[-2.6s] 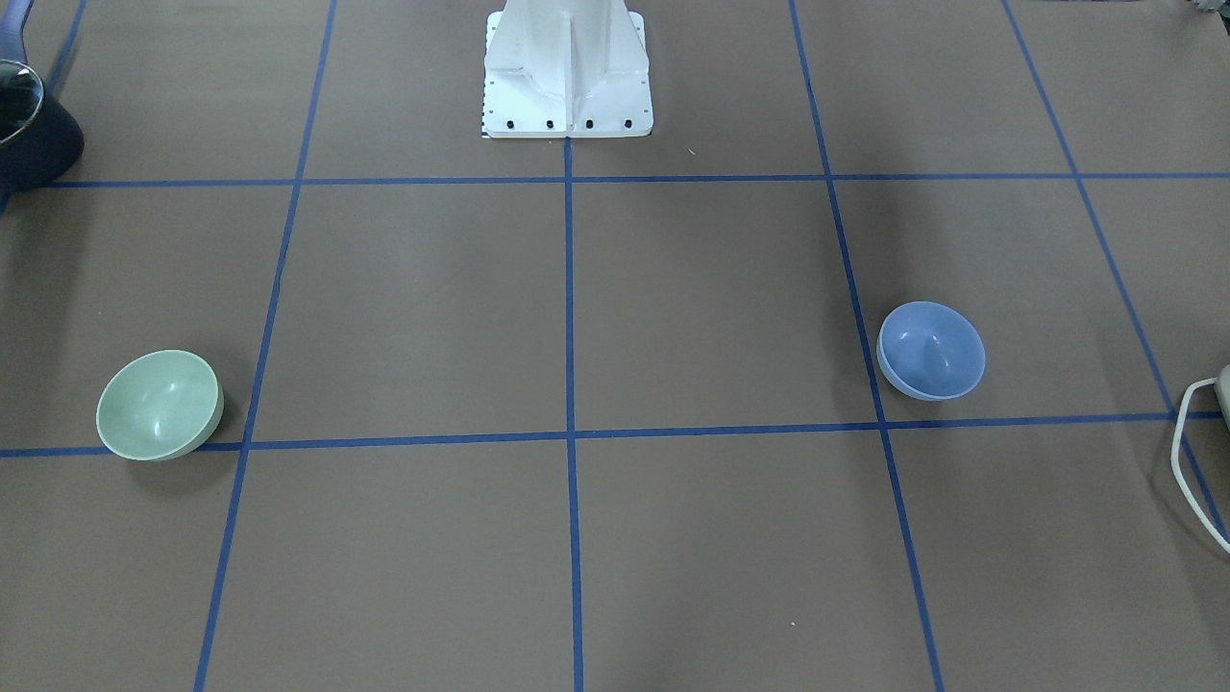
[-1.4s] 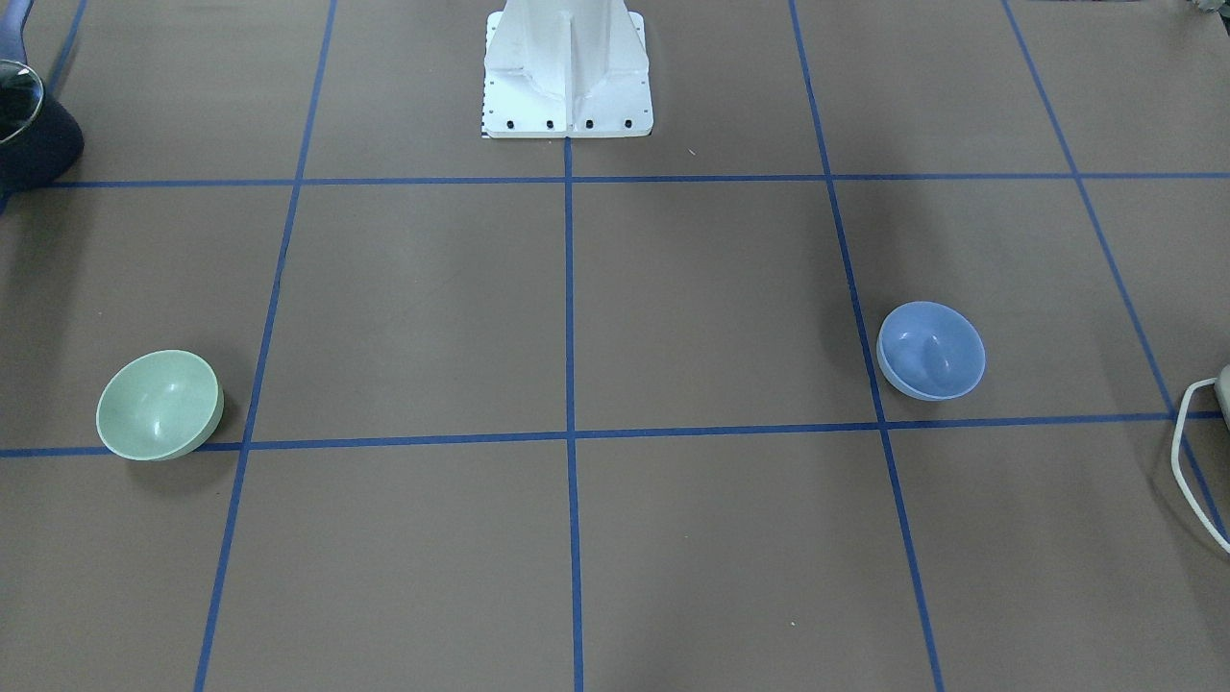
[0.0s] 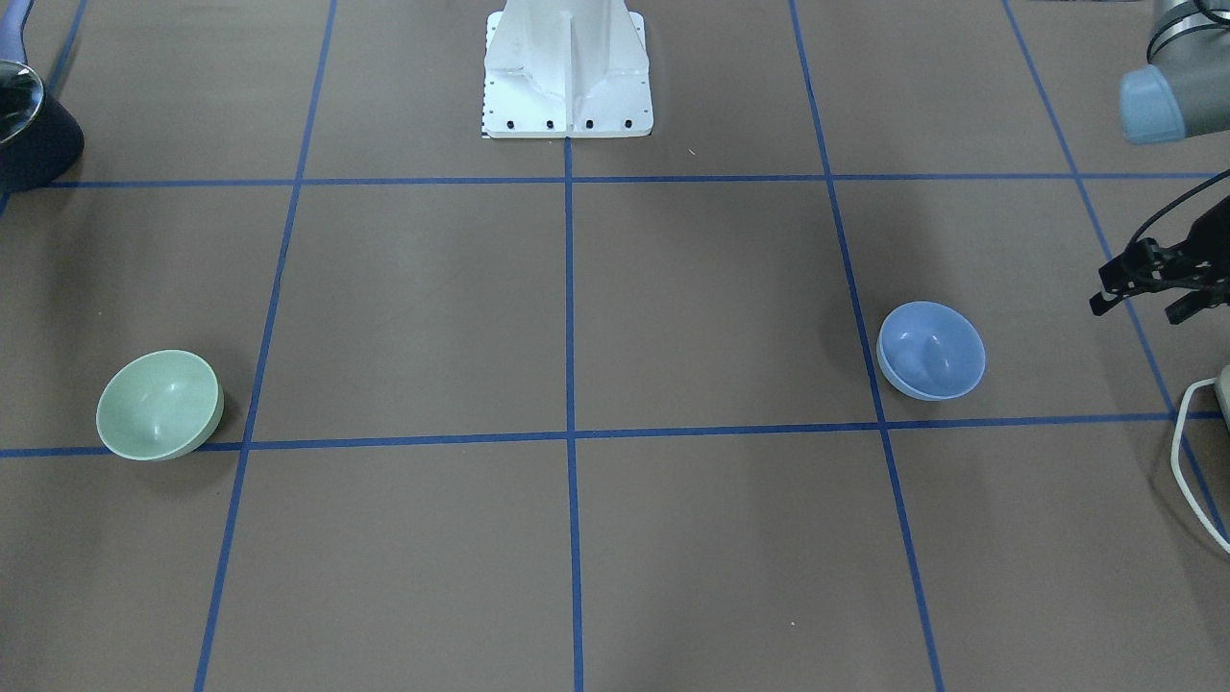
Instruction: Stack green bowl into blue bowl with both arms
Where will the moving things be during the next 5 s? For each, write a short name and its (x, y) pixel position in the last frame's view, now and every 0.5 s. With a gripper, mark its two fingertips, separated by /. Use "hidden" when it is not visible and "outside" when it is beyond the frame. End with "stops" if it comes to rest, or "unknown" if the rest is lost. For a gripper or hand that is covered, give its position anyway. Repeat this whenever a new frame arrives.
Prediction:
blue bowl: (930, 350) (921, 346) (912, 342) (902, 339) (839, 343) (695, 323) (613, 301) (572, 291) stops
robot's left gripper: (1161, 319)/(1090, 309) (1028, 336)/(963, 326) (988, 355)/(943, 347) (949, 350)/(946, 350) (897, 349)/(894, 349) (735, 321)/(732, 321) (635, 293)/(632, 293) (621, 288)/(618, 288) (627, 291)/(612, 291) (657, 297)/(610, 293) (858, 311)/(783, 300)

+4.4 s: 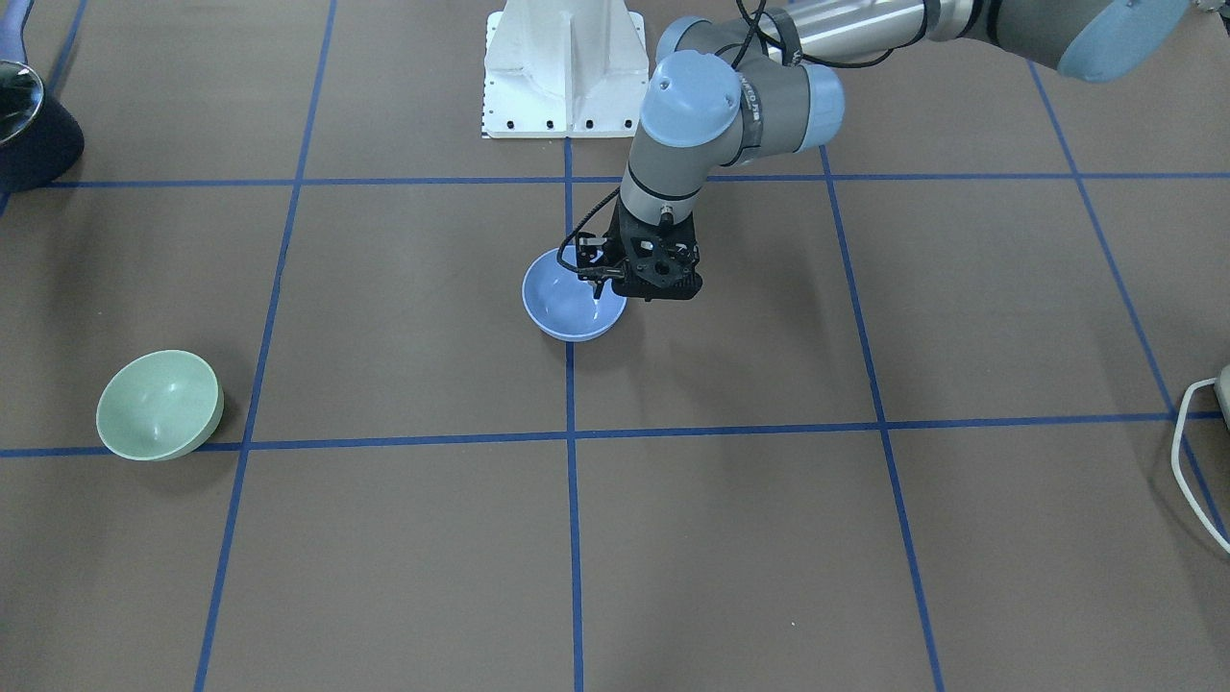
green bowl: (160, 404) (160, 404) (160, 404) (160, 404) (160, 404) (159, 404) (158, 405) (265, 378) (405, 341) (546, 304) (564, 294)
robot's left gripper: (642, 295)/(602, 292) (804, 305)/(732, 295) (1103, 315)/(1022, 299) outside outside outside outside outside outside stops
robot's right gripper: outside outside (14, 349)/outside (89, 362)/(1, 394) (122, 404)/(44, 432) (143, 419)/(85, 442) (117, 428)/(108, 432) (98, 428)/(94, 429) (242, 391)/(238, 392) (489, 314)/(485, 314) (552, 277)/(548, 277)

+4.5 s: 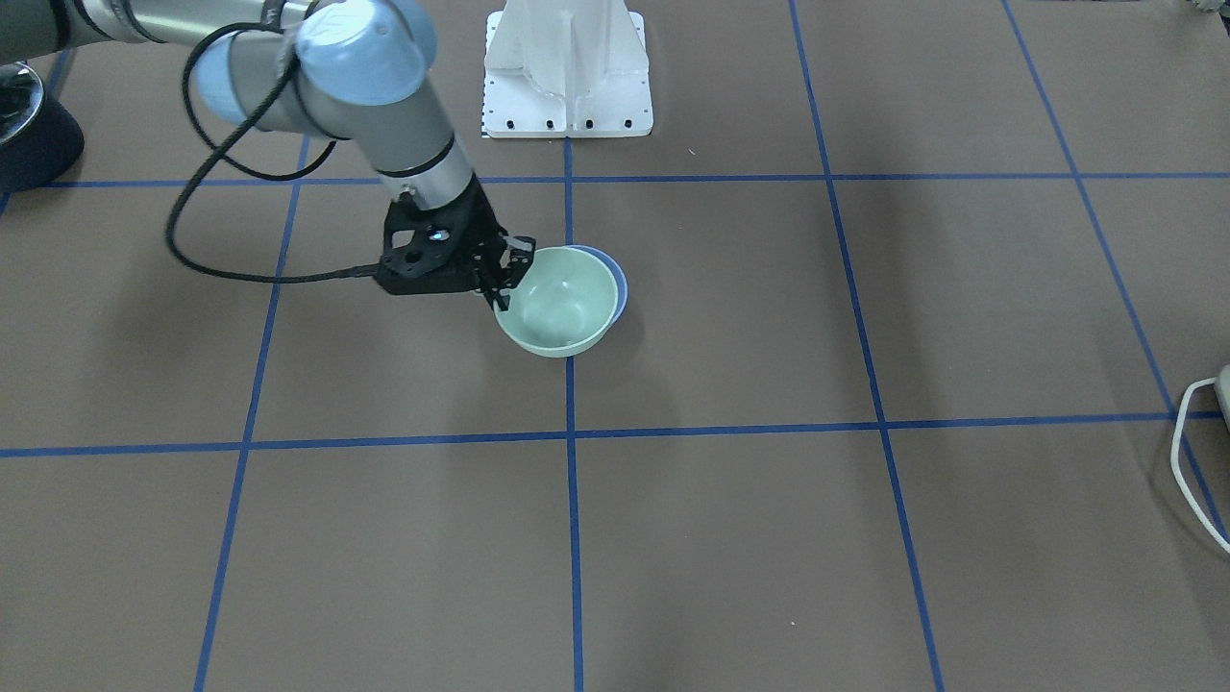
green bowl: (555, 302) (564, 294) (573, 285) stops
robot's right gripper: (498, 309)/(495, 309) (551, 277)/(548, 277) (533, 281)/(530, 281) (528, 283)/(525, 283) (531, 291)/(527, 291) (530, 292)/(526, 292) (543, 294)/(495, 296) (399, 363)/(317, 366) (40, 422)/outside outside outside

